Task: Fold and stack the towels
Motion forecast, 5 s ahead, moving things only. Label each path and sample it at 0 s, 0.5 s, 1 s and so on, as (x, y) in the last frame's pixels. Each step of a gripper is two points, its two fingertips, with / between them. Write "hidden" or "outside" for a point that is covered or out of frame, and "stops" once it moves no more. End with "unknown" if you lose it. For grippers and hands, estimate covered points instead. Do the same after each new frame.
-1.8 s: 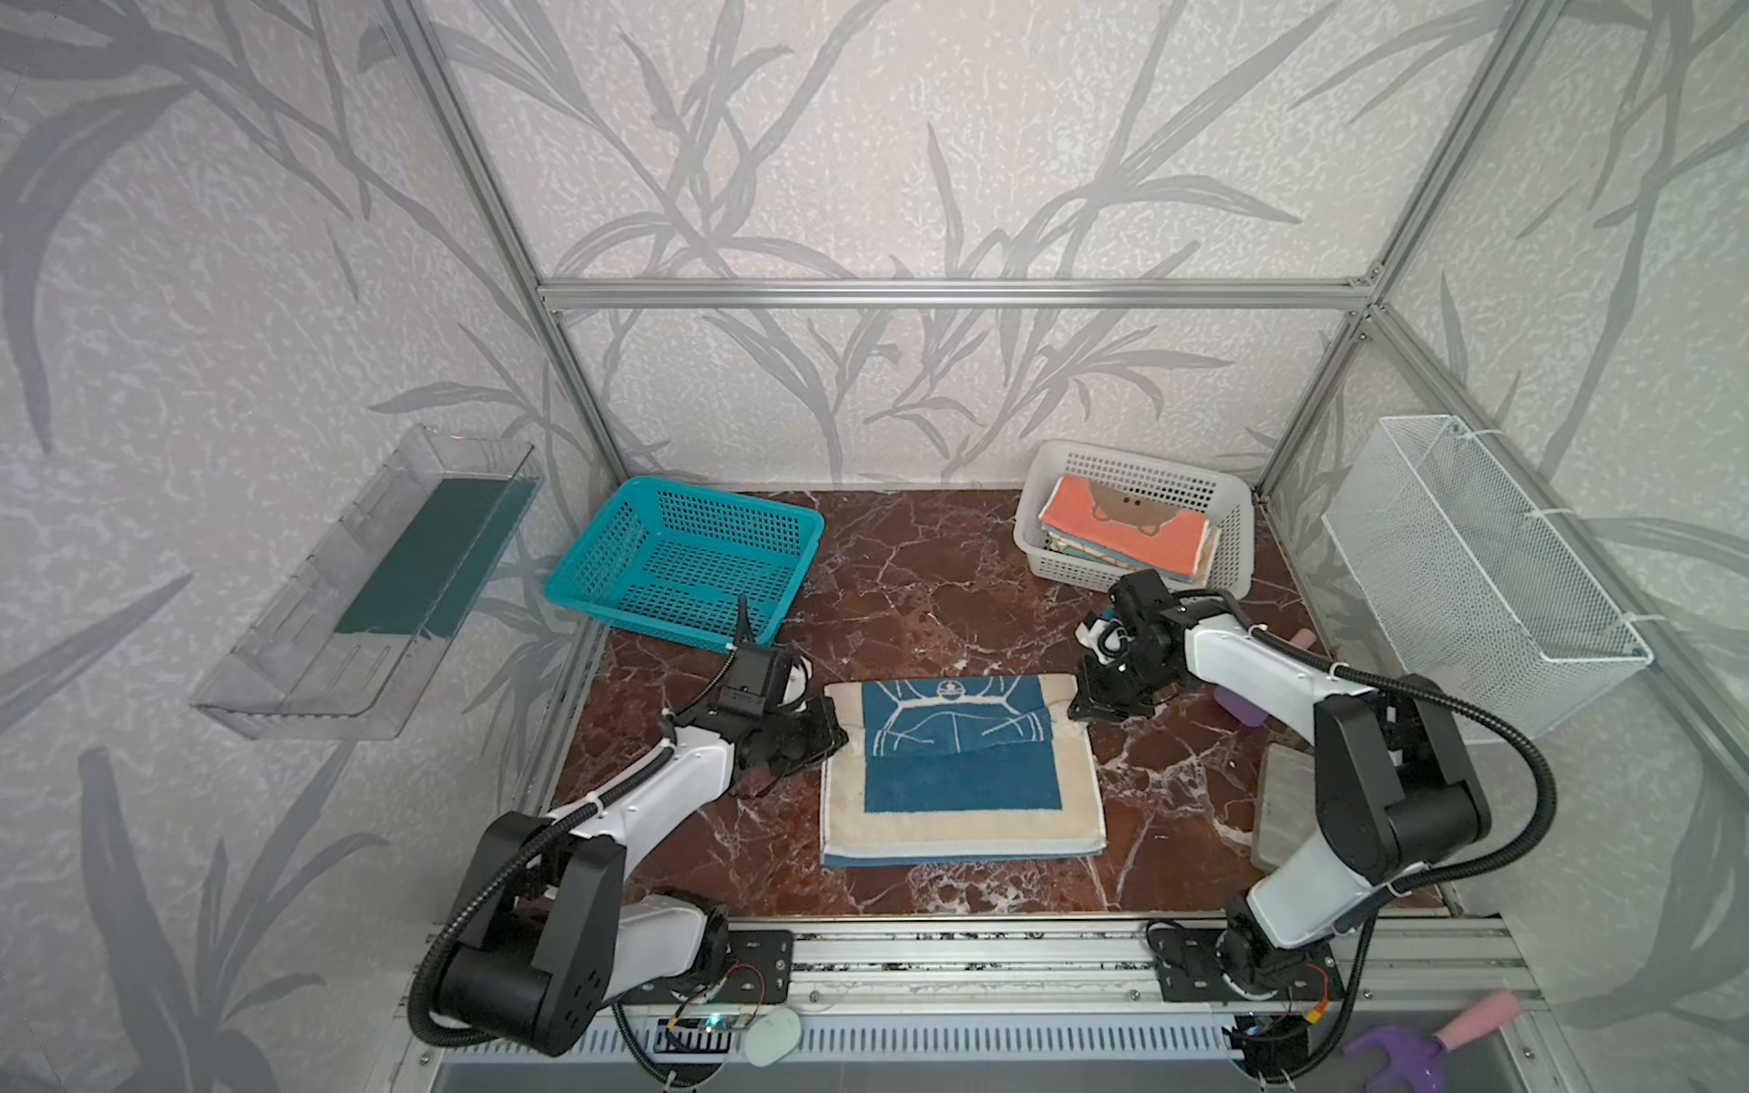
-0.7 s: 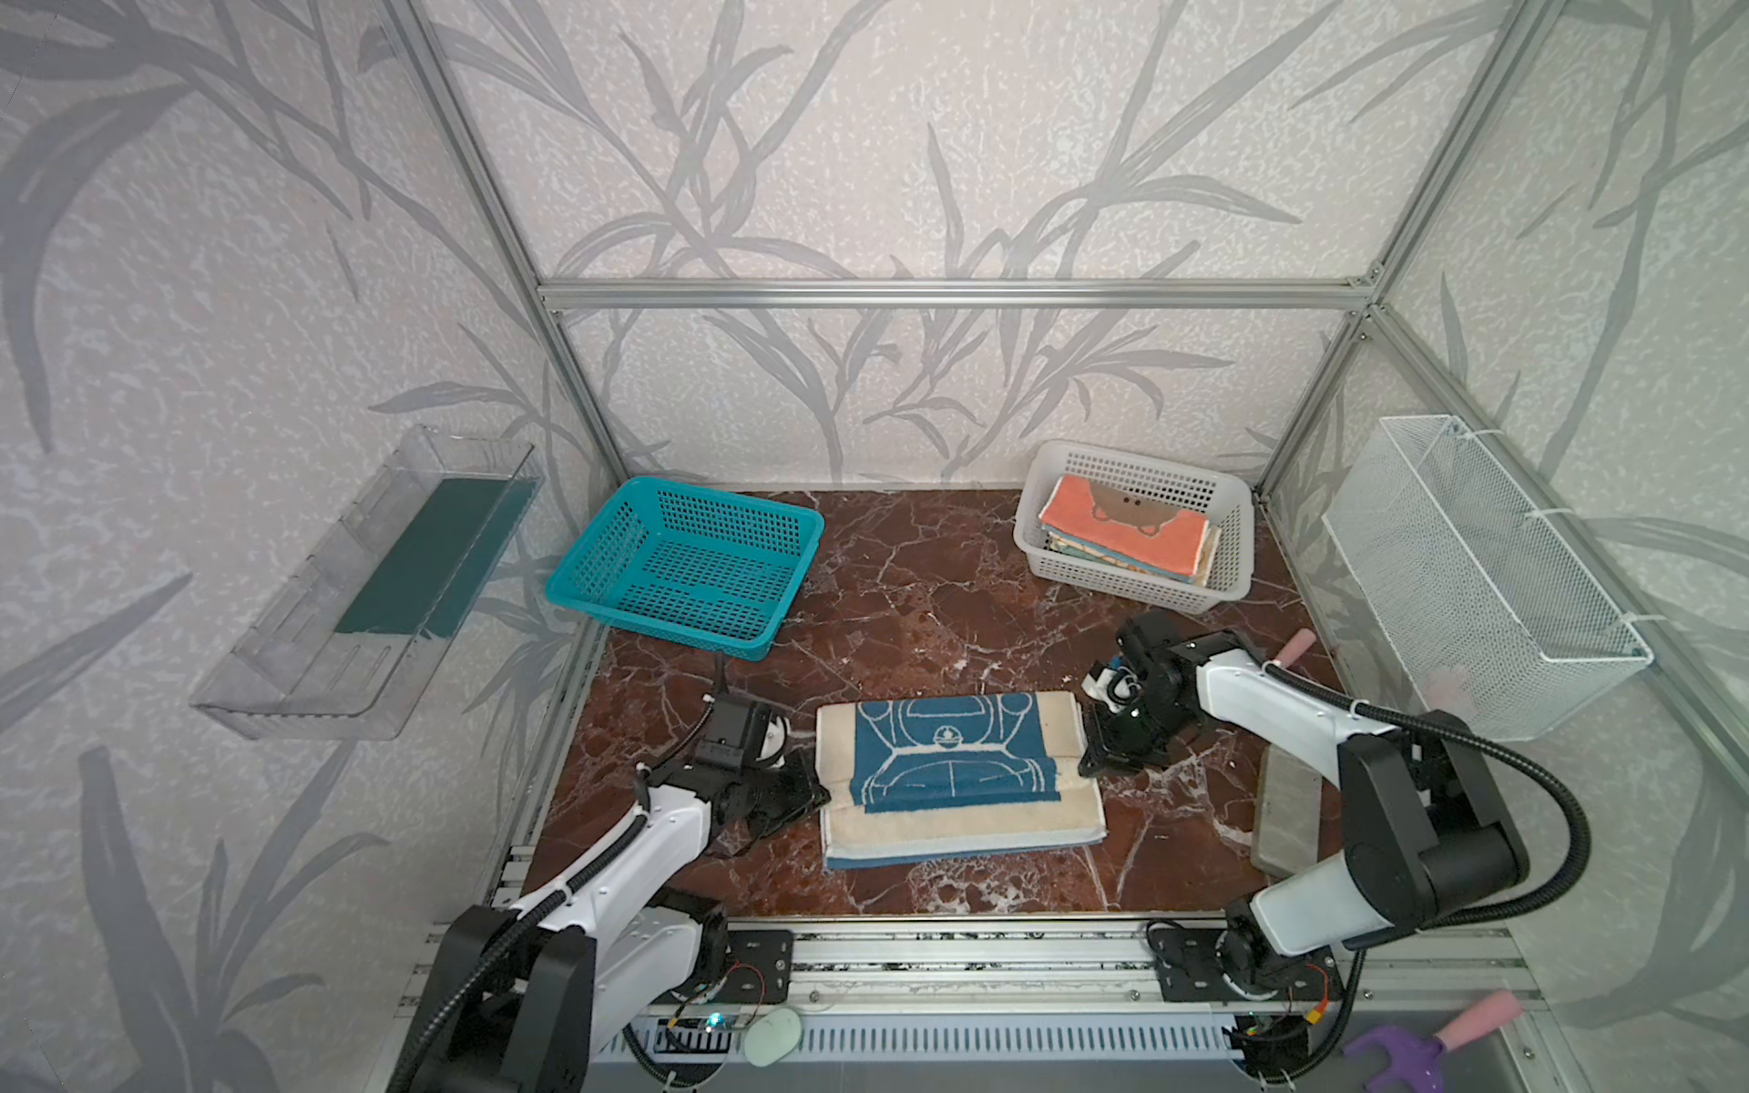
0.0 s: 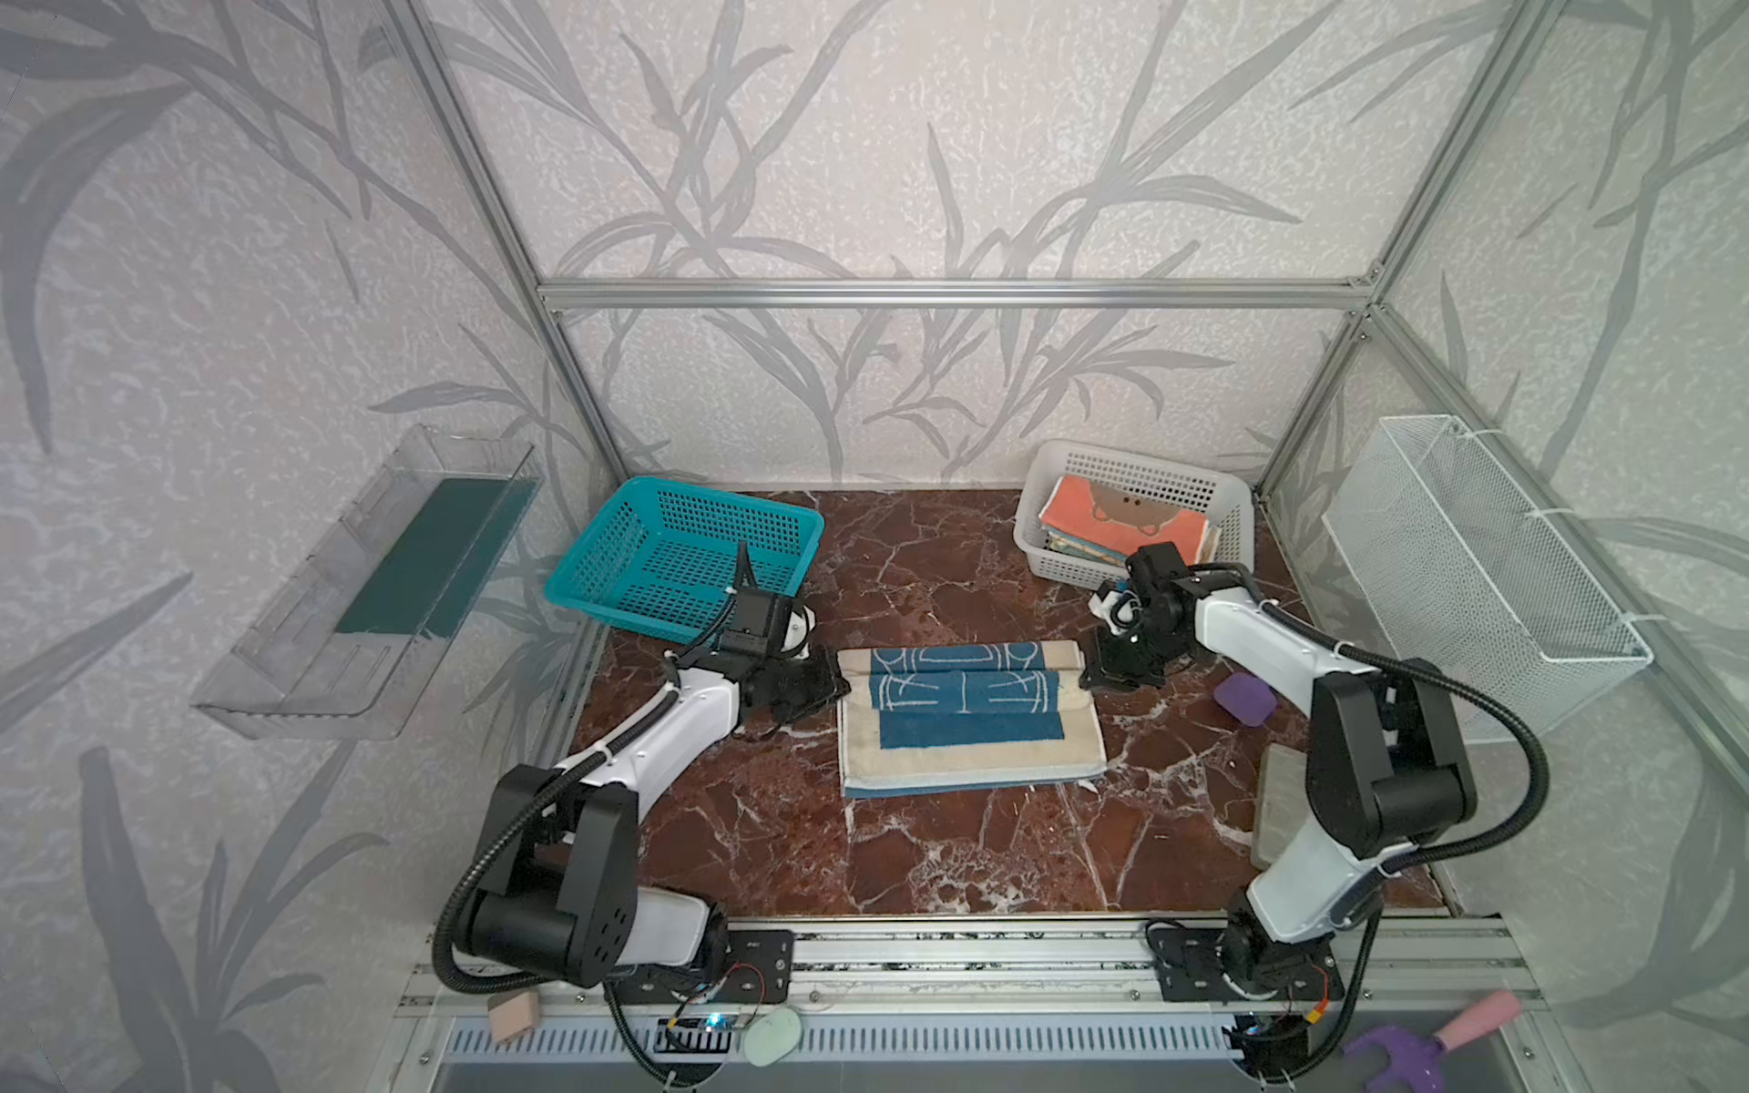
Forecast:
blue and cream towel: (970, 719) (970, 730) (970, 732) (970, 732) (970, 735) (973, 735) (973, 735) (962, 735) (973, 601) (1065, 490) (1096, 488)
robot's left gripper: (848, 688)/(848, 688) (846, 772)/(846, 771) (829, 784)/(853, 773) (847, 762)/(864, 756) (847, 789)/(865, 784) (933, 701)/(951, 700) (999, 740)/(1016, 740) (994, 740)/(1011, 739) (936, 738)/(954, 740) (918, 737)/(935, 737) (922, 733)/(939, 733)
robot's right gripper: (1081, 685)/(1081, 685) (1098, 742)/(1099, 742) (1092, 744)/(1114, 748) (1075, 724)/(1095, 726) (1081, 783)/(1107, 785) (1092, 713)/(1124, 719) (1062, 721)/(1098, 731) (1038, 723)/(1041, 723) (1021, 547)/(1024, 547) (1117, 465)/(1120, 466) (1159, 495)/(1162, 496)

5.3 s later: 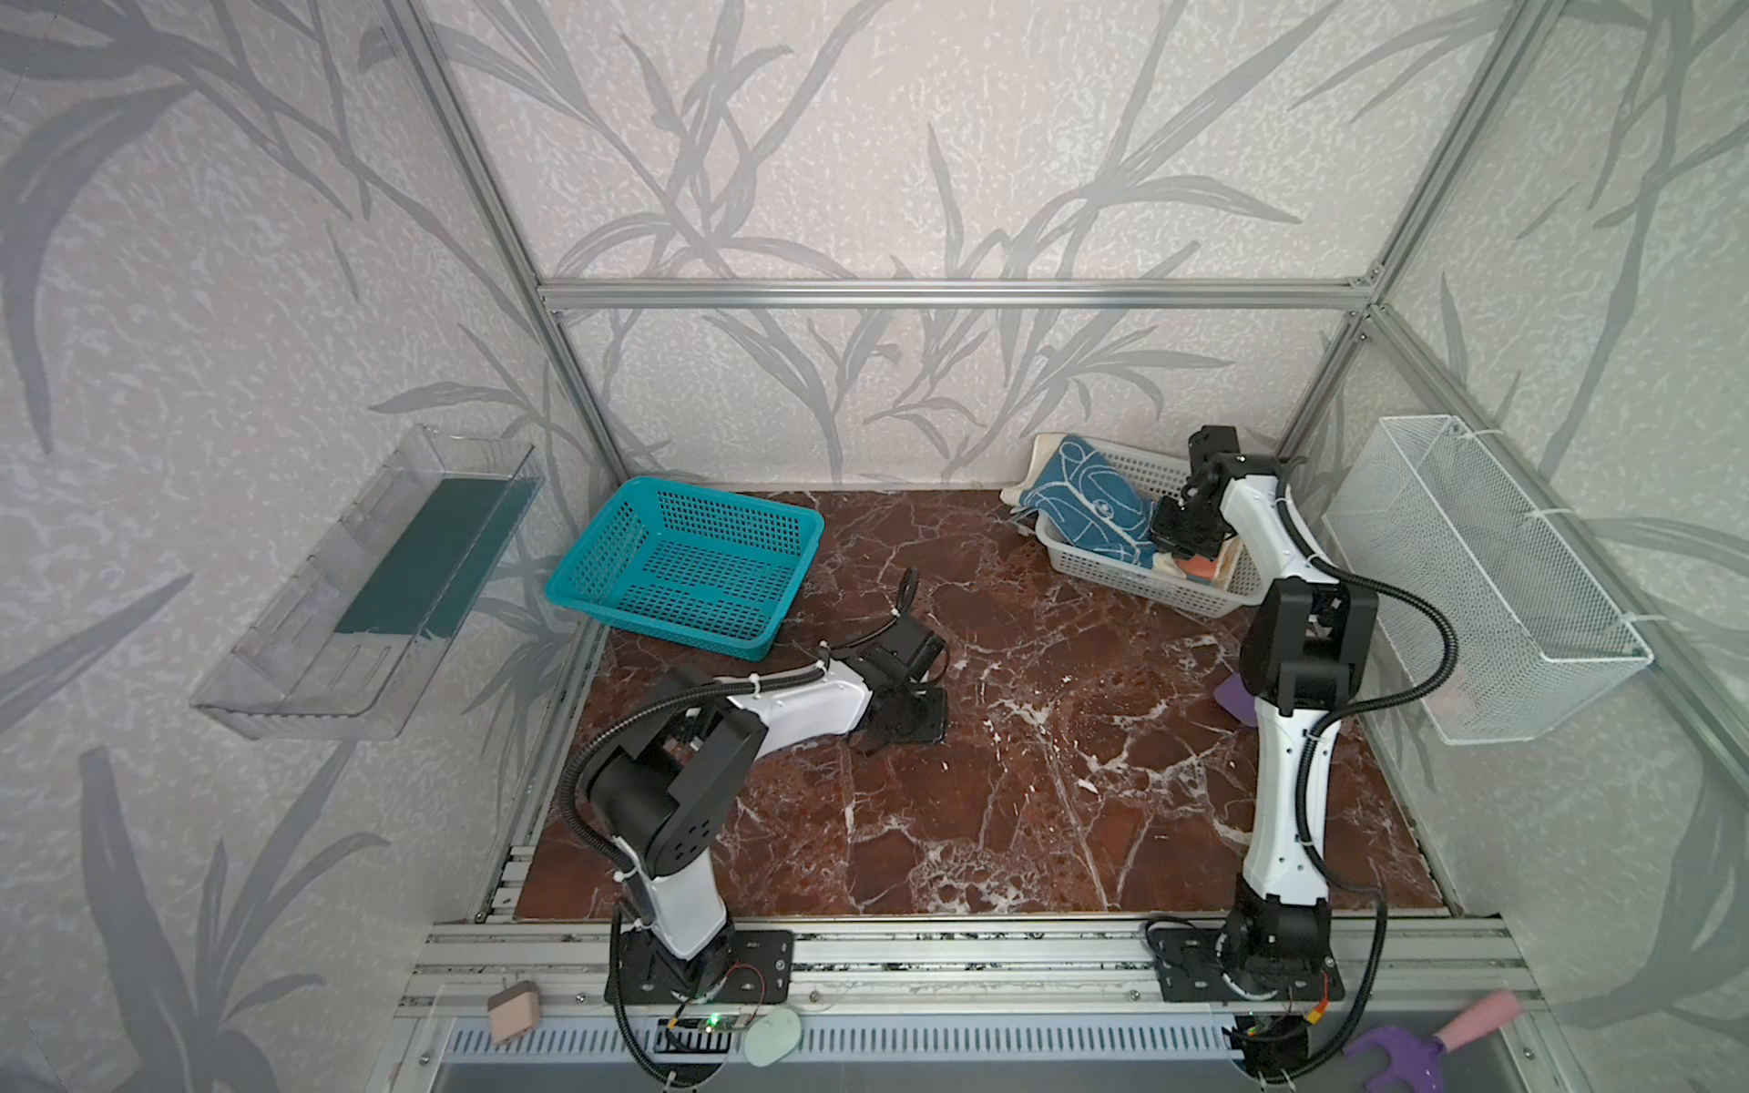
blue and cream towel: (1096, 506) (1025, 527) (1033, 511) (1049, 519) (1072, 519) (1087, 537) (1097, 561) (1105, 566) (1107, 566) (1100, 554) (1096, 546)
white plastic basket: (1148, 527) (1093, 560) (1082, 568) (1096, 571) (1100, 571) (1101, 571) (1101, 571) (1101, 571) (1101, 571) (1096, 559) (1093, 552)
orange folded towel stack: (1150, 538) (1101, 577) (1085, 582) (1099, 582) (1102, 584) (1104, 585) (1104, 585) hidden hidden hidden hidden
robot's left gripper: (925, 731)/(942, 731) (926, 727)/(944, 727) (924, 727)/(942, 727) (920, 730)/(939, 730) (920, 730)/(939, 730) (920, 730)/(938, 730) (904, 731)/(923, 732) (863, 677)/(886, 679) (725, 668)/(796, 664) (671, 700)/(743, 679) (651, 704)/(718, 678)
robot's right gripper: (1158, 548)/(1161, 550) (1076, 598)/(1079, 599) (1106, 507)/(1109, 508) (1125, 523)/(1129, 524) (1144, 491)/(1147, 492) (1154, 549)/(1158, 550) (1163, 565)/(1202, 575) (1199, 580)/(1248, 592) (1153, 697)/(1206, 708) (1135, 640)/(1188, 648) (1160, 637)/(1218, 645)

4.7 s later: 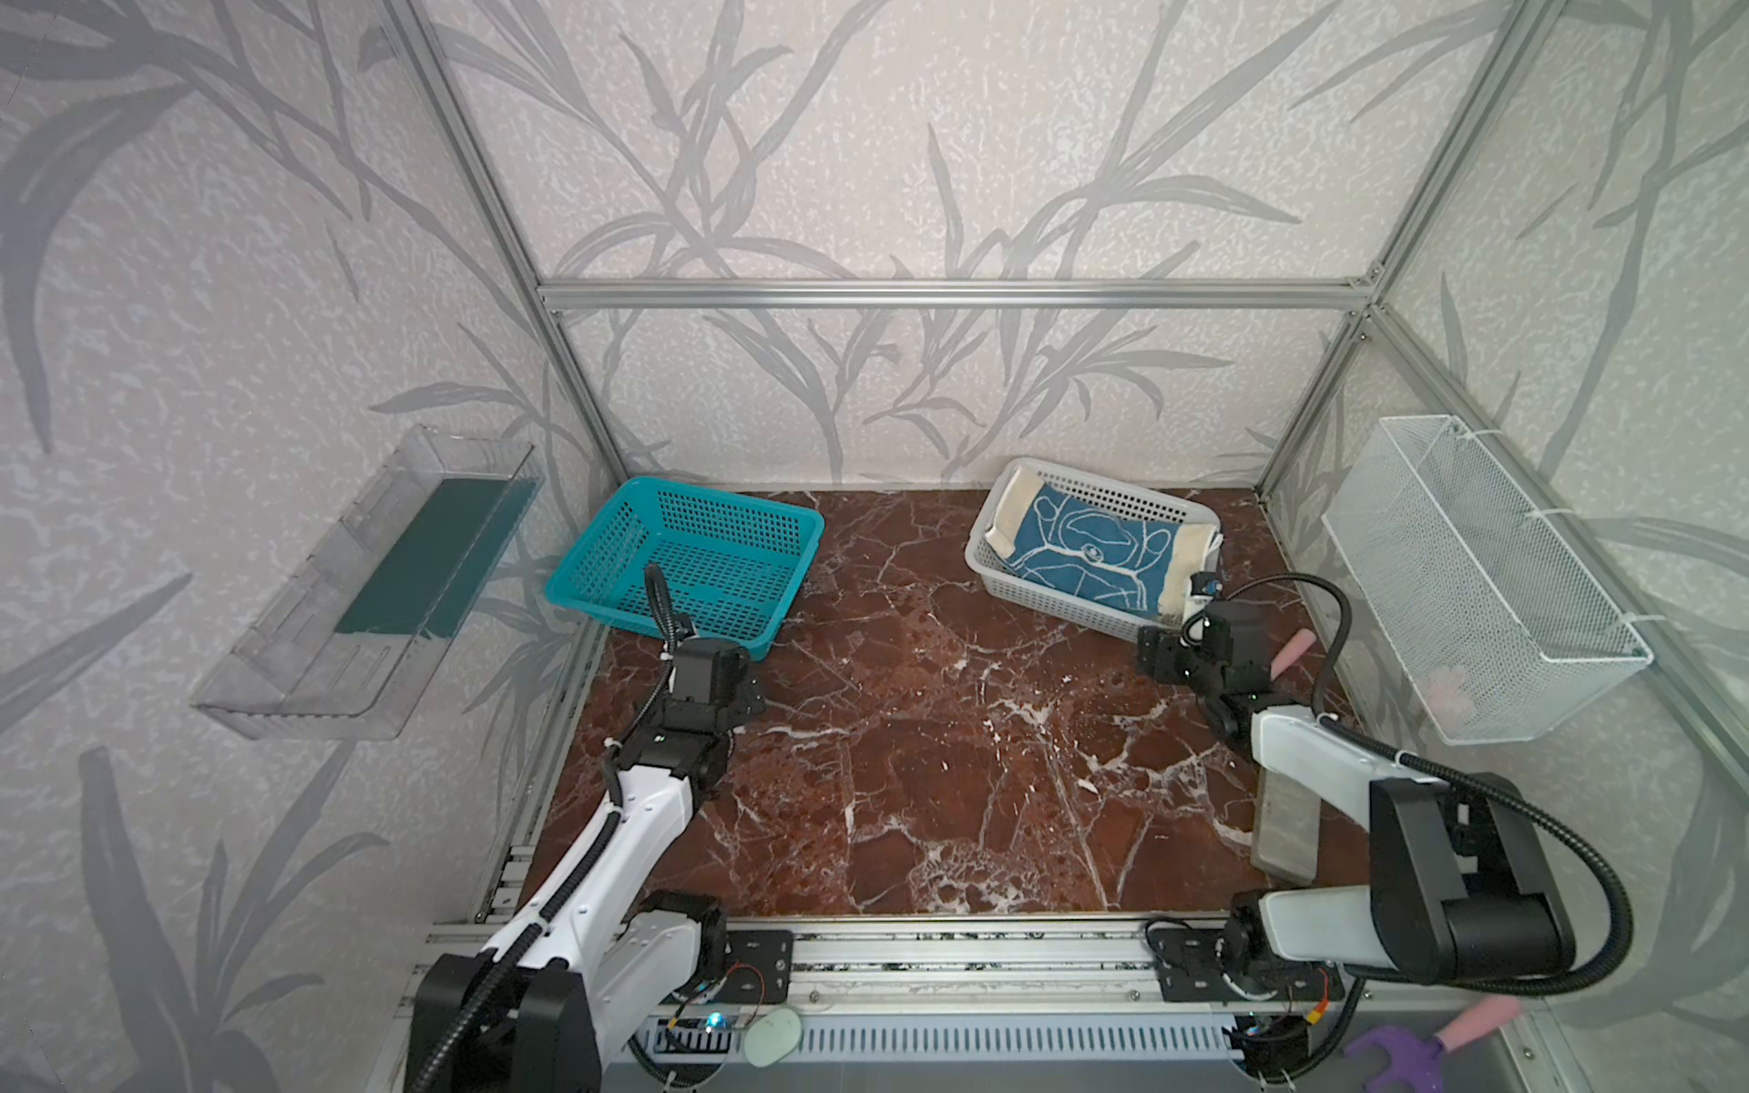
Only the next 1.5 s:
robot's left gripper: (662, 698)/(734, 675) (656, 682)/(723, 660) (677, 651)/(742, 637) (676, 645)/(742, 631)

